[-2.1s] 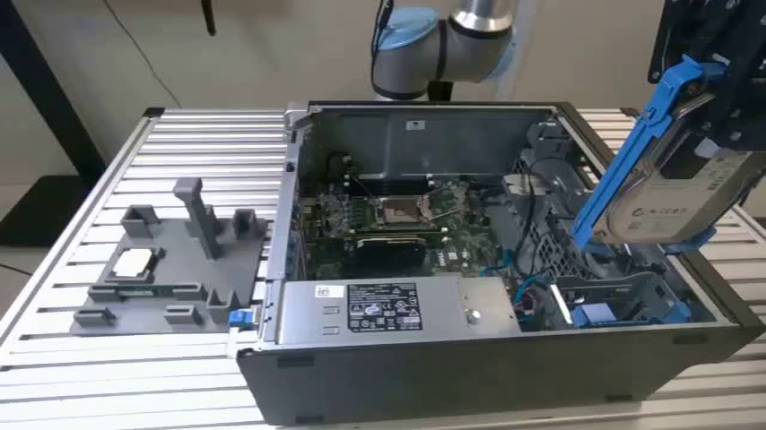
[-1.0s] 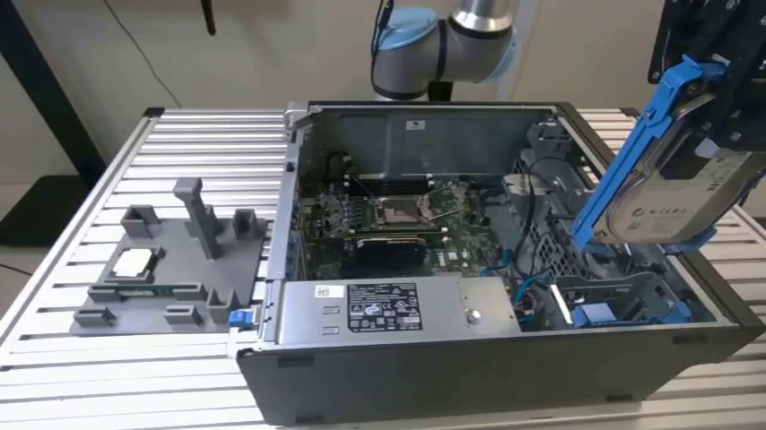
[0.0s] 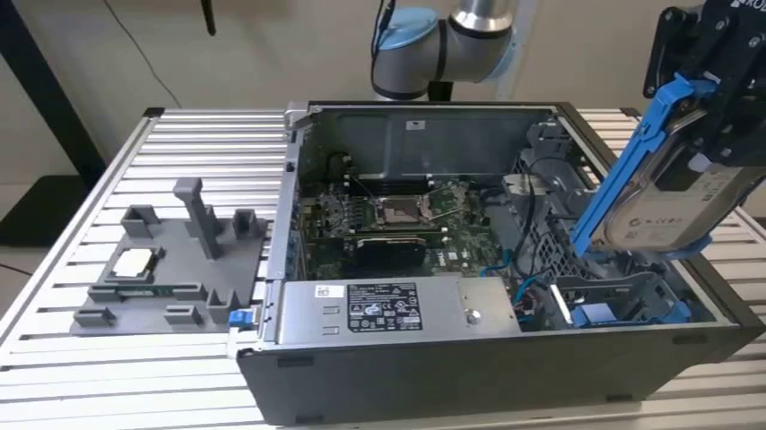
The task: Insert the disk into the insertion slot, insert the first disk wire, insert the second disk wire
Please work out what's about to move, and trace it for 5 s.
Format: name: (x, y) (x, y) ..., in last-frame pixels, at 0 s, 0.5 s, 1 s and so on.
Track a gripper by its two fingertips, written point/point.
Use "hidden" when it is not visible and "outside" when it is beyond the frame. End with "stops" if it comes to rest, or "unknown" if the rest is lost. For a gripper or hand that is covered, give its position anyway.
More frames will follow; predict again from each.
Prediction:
hard disk in blue caddy: (673, 177) (674, 183) (675, 190) (676, 195) (675, 198) (674, 201) (671, 204) (668, 209) (664, 215) (660, 221) (657, 227)
gripper: (650, 167)/(668, 186) (654, 172)/(672, 191) (653, 178)/(670, 197) (655, 183)/(671, 203) (653, 188)/(669, 207) (653, 188)/(669, 207) (652, 190)/(668, 210) (648, 196)/(663, 216) (644, 202)/(659, 221) (640, 208)/(655, 227) (637, 214)/(652, 234)

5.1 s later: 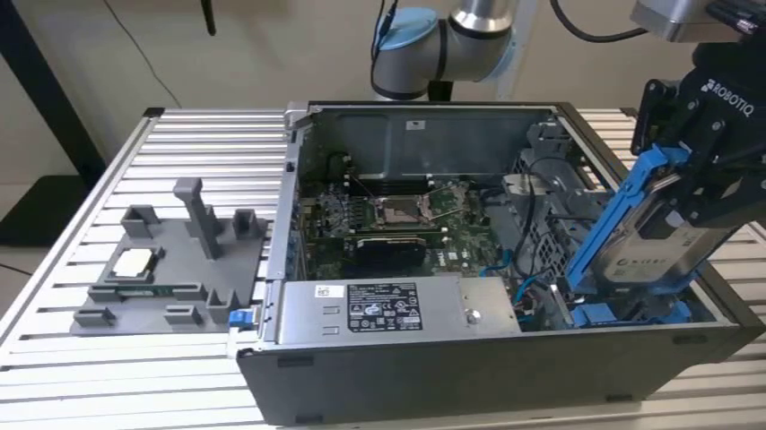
hard disk in blue caddy: (656, 228) (652, 235) (649, 240) (646, 245) (642, 250) (639, 256) (636, 261) (635, 263) (612, 297) (595, 322) (595, 322)
gripper: (637, 216)/(651, 236) (634, 223)/(648, 242) (630, 228)/(644, 248) (627, 232)/(640, 252) (622, 237)/(635, 257) (617, 243)/(630, 263) (612, 248)/(625, 267) (608, 243)/(620, 264) (606, 239)/(621, 265) (606, 236)/(621, 262) (603, 230)/(617, 256)

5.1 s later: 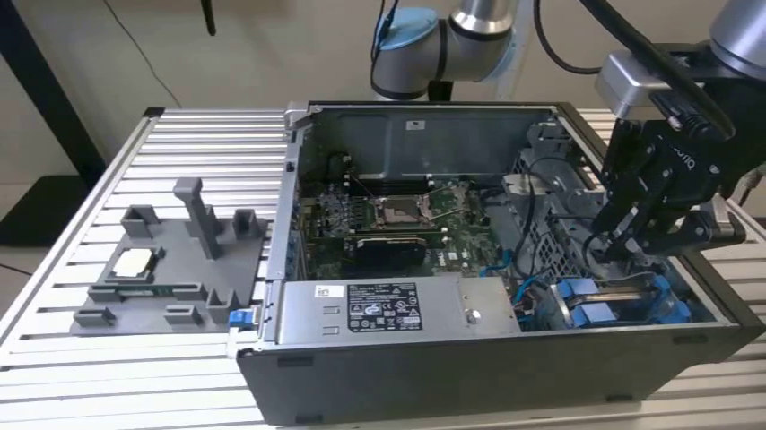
gripper: (603, 229)/(617, 255) (604, 223)/(618, 249) (606, 220)/(620, 245) (609, 217)/(623, 242) (604, 212)/(618, 237) (605, 211)/(618, 235) (602, 212)/(616, 236) (599, 212)/(613, 236) (601, 216)/(610, 233) (604, 220)/(608, 228) (604, 222)/(608, 229)

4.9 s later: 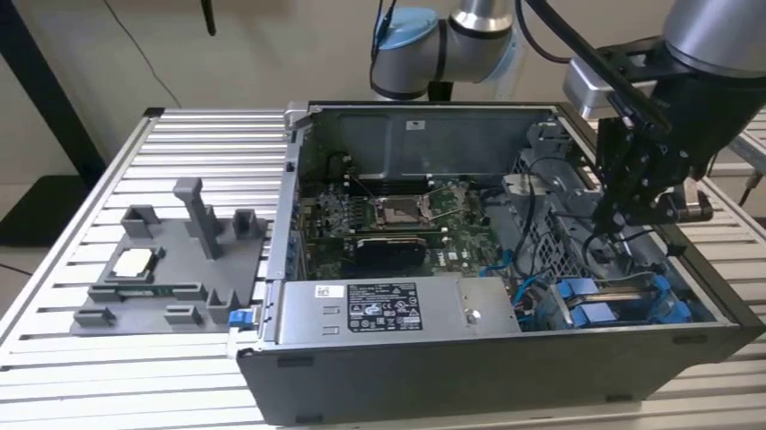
black disk cable: (582, 219) (583, 220) (586, 222) (589, 223) (591, 224) (594, 224) (596, 226) (598, 227) stops
gripper: (604, 221)/(608, 229) (606, 226)/(610, 233) (609, 230)/(613, 238) (613, 233)/(618, 240) (616, 235)/(621, 243) (620, 238)/(625, 245) (621, 241)/(626, 248) (625, 245)/(630, 253) (628, 248)/(633, 255) (630, 251)/(636, 258) (634, 255)/(639, 262)

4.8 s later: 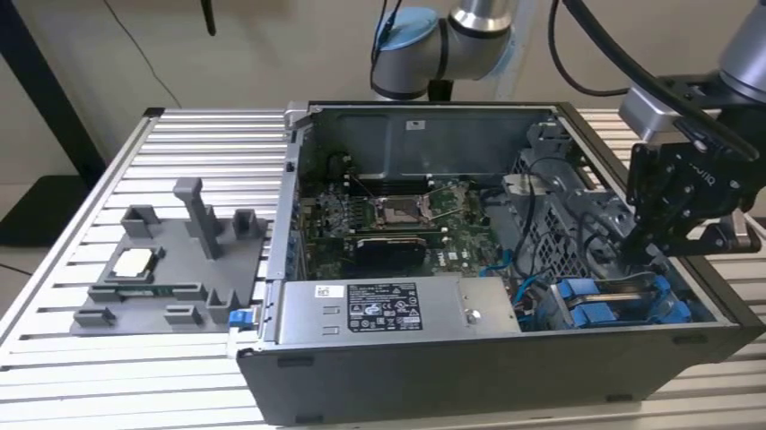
gripper: (632, 253)/(638, 261) (635, 258)/(640, 265) (635, 261)/(640, 269) (634, 265)/(639, 272) (634, 266)/(639, 274) (634, 268)/(639, 275) (634, 269)/(639, 277) (634, 270)/(639, 278) stops

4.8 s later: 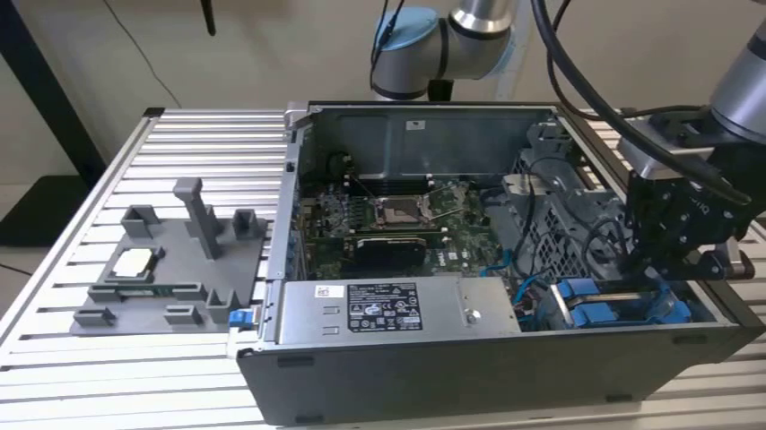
gripper: (632, 275)/(637, 283) (630, 270)/(640, 284) (635, 264)/(645, 278) (640, 257)/(650, 271) (645, 253)/(655, 267) (650, 247)/(661, 261) (647, 242)/(658, 256) (650, 240)/(661, 254) (659, 239)/(670, 252) (668, 237)/(679, 251) (675, 235)/(686, 249)

